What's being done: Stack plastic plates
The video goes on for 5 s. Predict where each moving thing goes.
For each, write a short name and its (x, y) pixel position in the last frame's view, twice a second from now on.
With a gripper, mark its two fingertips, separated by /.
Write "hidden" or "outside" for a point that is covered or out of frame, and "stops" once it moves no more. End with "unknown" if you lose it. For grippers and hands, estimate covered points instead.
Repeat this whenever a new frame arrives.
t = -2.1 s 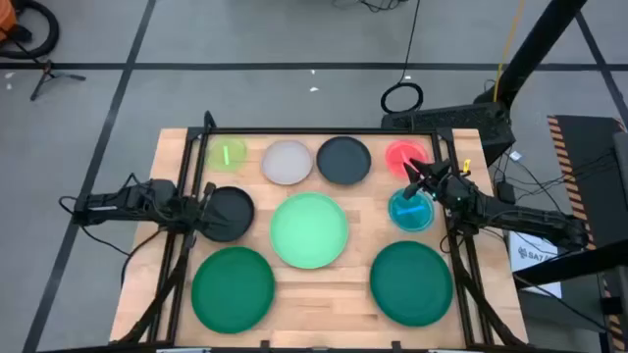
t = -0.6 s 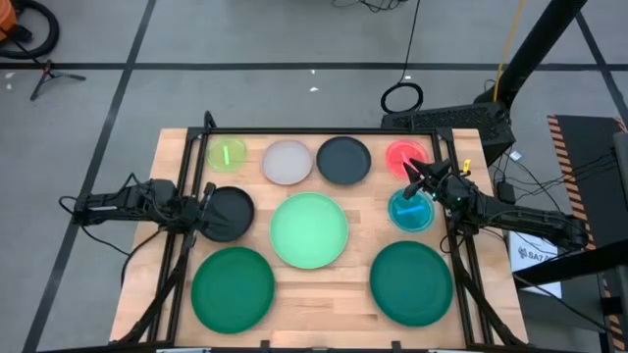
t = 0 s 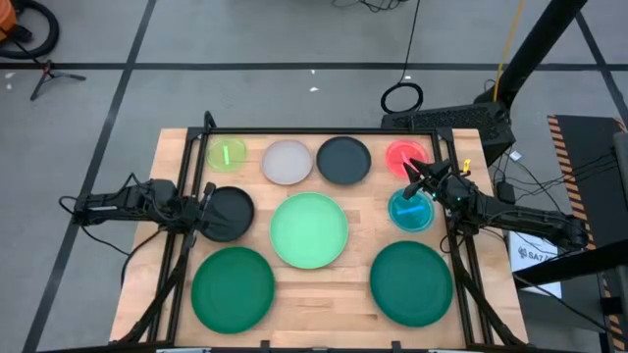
robot's left gripper: (232, 223)/(230, 227) (232, 223)/(230, 227) (232, 223)/(230, 227) (227, 215)/(225, 220) (217, 199)/(215, 204) (223, 197)/(221, 202) stops
robot's right gripper: (403, 166)/(409, 162) (403, 166)/(409, 162) (403, 166)/(409, 162) (399, 167)/(403, 164) (388, 182)/(389, 177) (377, 204)/(377, 198) (393, 236)/(393, 229) (394, 242)/(392, 235) (394, 252)/(391, 238) (390, 249)/(386, 237) (387, 250)/(383, 238)

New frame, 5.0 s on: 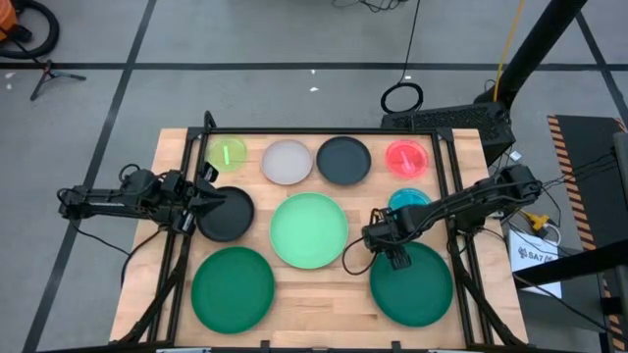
large dark teal plate: (411, 283) (411, 283) (409, 290) (378, 283) (332, 260) (309, 221) (307, 222) (311, 224) (310, 224) stops
robot's left gripper: (226, 197)/(224, 201) (226, 197)/(224, 201) (226, 197)/(224, 201) (226, 197)/(224, 201) (224, 196)/(222, 201) (216, 192)/(214, 197) (214, 191)/(212, 196) (215, 191)/(213, 196) (215, 191)/(213, 196) (220, 193)/(218, 198) (233, 204)/(231, 208)
robot's right gripper: (387, 250)/(383, 238) (388, 251)/(386, 245) (392, 254)/(392, 253) (386, 255)/(386, 255) (341, 219)/(341, 219) (331, 192)/(331, 192) (329, 193)/(329, 193) (331, 191)/(331, 190) (328, 192)/(330, 189) (319, 188)/(321, 181) (325, 199)/(325, 193)

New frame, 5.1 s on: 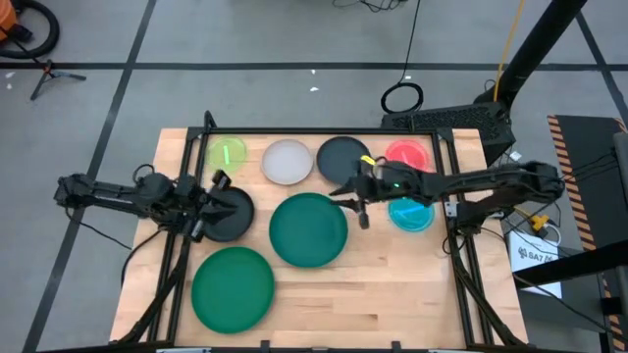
robot's left gripper: (241, 211)/(238, 215) (266, 220)/(264, 224) (277, 225)/(277, 228) (251, 238)/(251, 242) (246, 244)/(246, 248) (246, 242)/(245, 253) (247, 239)/(246, 255) (250, 242)/(247, 258) stops
robot's right gripper: (330, 202)/(330, 195) (352, 207)/(352, 202) (363, 208)/(362, 203) stops

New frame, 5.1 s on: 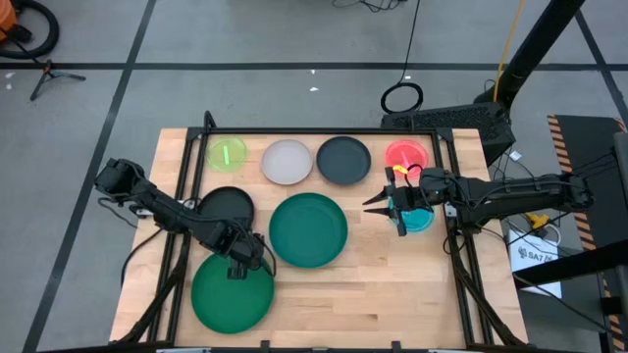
large green plate: (233, 289) (233, 289) (235, 294) (238, 298) (241, 298) (241, 297) (269, 273) (290, 227) (294, 223) stops
robot's left gripper: (252, 245)/(250, 260) (251, 248)/(249, 264) (251, 251)/(250, 260) (250, 255)/(250, 257) (246, 259)/(246, 260) (243, 254)/(243, 254) (253, 230)/(253, 231) (260, 201)/(261, 201) (265, 197)/(266, 198) stops

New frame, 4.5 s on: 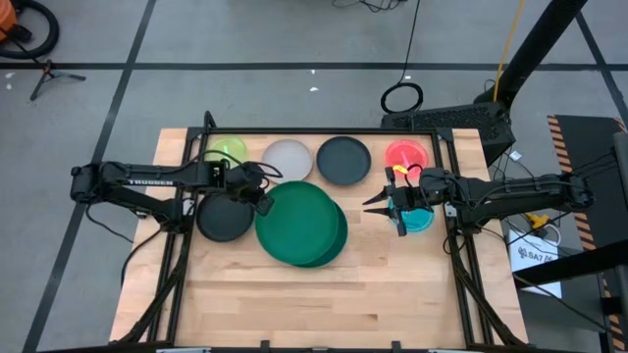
large green plate: (296, 223) (297, 222) (297, 222) (297, 222) (298, 221) (298, 220) (303, 224) (308, 228) stops
robot's left gripper: (267, 196)/(268, 197) (268, 196)/(269, 197) (268, 196)/(269, 197) (268, 196)/(269, 197) (268, 194)/(269, 195) (269, 194)/(270, 195) (269, 193)/(272, 195) (271, 198)/(274, 202) (287, 206)/(287, 213) (288, 192)/(289, 198) (270, 163)/(271, 170)
robot's right gripper: (364, 210)/(363, 204) (364, 210)/(363, 204) (364, 210)/(363, 204) (364, 210)/(363, 204) (364, 210)/(363, 204) (364, 210)/(363, 204) (364, 210)/(363, 204) (364, 210)/(363, 204) (363, 193)/(363, 188) (351, 180)/(353, 176) (344, 155)/(347, 152)

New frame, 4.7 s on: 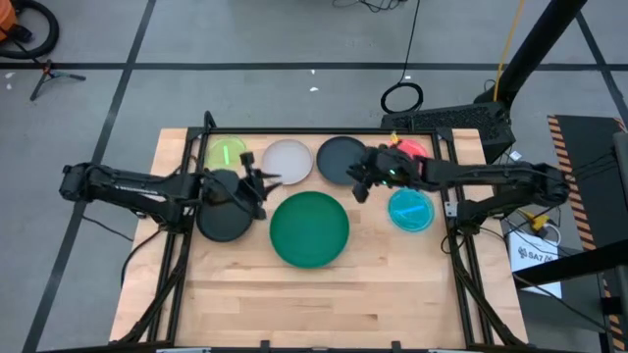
medium dark gray plate: (343, 160) (343, 160) (343, 160) (343, 160) (343, 160) (343, 160) (341, 161) (344, 155) (340, 161) (324, 183) (312, 208)
robot's left gripper: (281, 174)/(282, 181) (266, 165)/(267, 171) (262, 157)/(263, 163) stops
robot's right gripper: (346, 170)/(349, 166) (345, 147)/(348, 144) (362, 152)/(365, 150) (364, 156)/(371, 152) (365, 156)/(372, 153) (363, 153)/(367, 151) (364, 152)/(364, 152) (366, 144)/(366, 144) (365, 139)/(365, 139) (345, 165)/(345, 165) (328, 189)/(328, 189)

